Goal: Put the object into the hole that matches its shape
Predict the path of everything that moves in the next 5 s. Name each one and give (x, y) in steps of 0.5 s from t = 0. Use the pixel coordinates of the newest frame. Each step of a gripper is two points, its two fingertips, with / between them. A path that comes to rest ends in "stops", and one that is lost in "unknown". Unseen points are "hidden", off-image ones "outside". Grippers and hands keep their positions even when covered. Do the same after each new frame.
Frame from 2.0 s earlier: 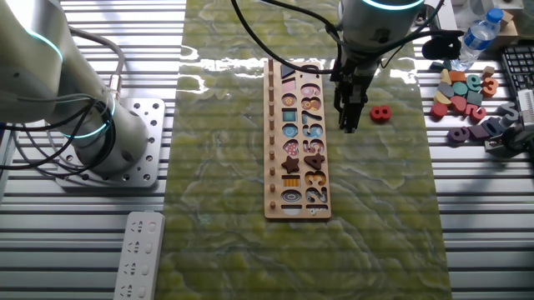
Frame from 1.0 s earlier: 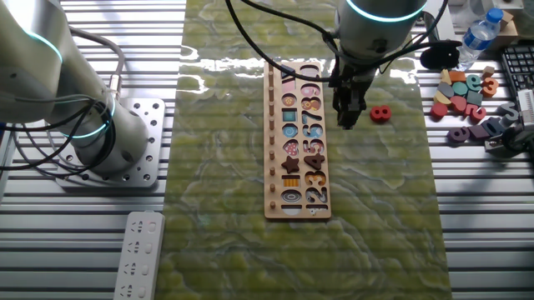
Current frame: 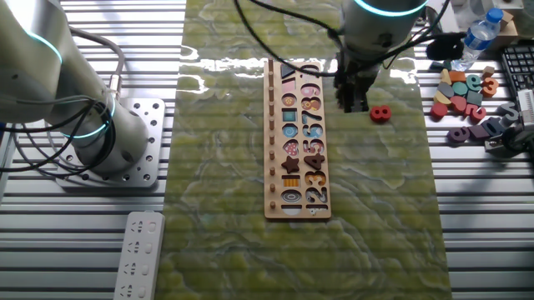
gripper: (345, 105)/(345, 105) (367, 105)/(367, 105) (380, 102)/(380, 102) (378, 103)/(378, 103) (379, 102)/(379, 102) (379, 103)/(379, 103) (378, 104)/(378, 104) (385, 105)/(386, 113) (387, 103)/(389, 114) (386, 102)/(388, 117) (385, 104)/(387, 118)

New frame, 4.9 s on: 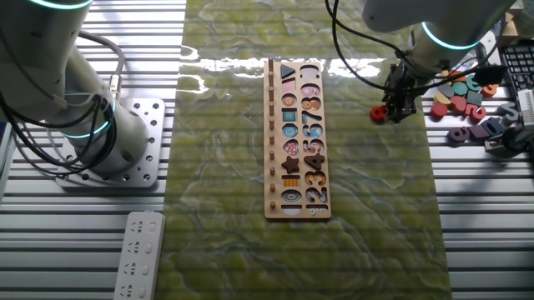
red number 8 block: (380, 113) (380, 113) (380, 113) (380, 113) (380, 111) (372, 105) (354, 103) (354, 102) (354, 102) (344, 100) (332, 98)
gripper: (386, 103)/(387, 117) (385, 104)/(387, 119) (384, 105)/(386, 119) (382, 106)/(384, 120) (382, 107)/(384, 118) (374, 97)/(375, 109) (357, 95)/(358, 107) (357, 95)/(357, 107) (357, 95)/(358, 107) (355, 94)/(356, 106) (339, 90)/(340, 102)

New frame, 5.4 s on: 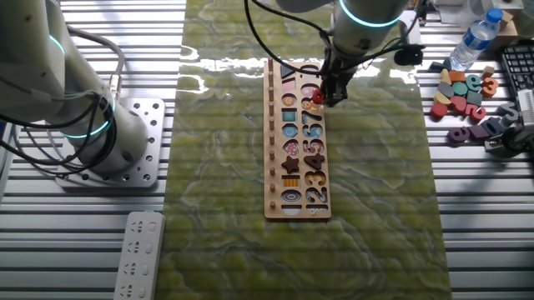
red number 8 block: (322, 97) (318, 99) (315, 100) (313, 102) stops
gripper: (324, 90)/(325, 102) (319, 92)/(319, 104) (318, 93)/(319, 104) (315, 96)/(316, 107) stops

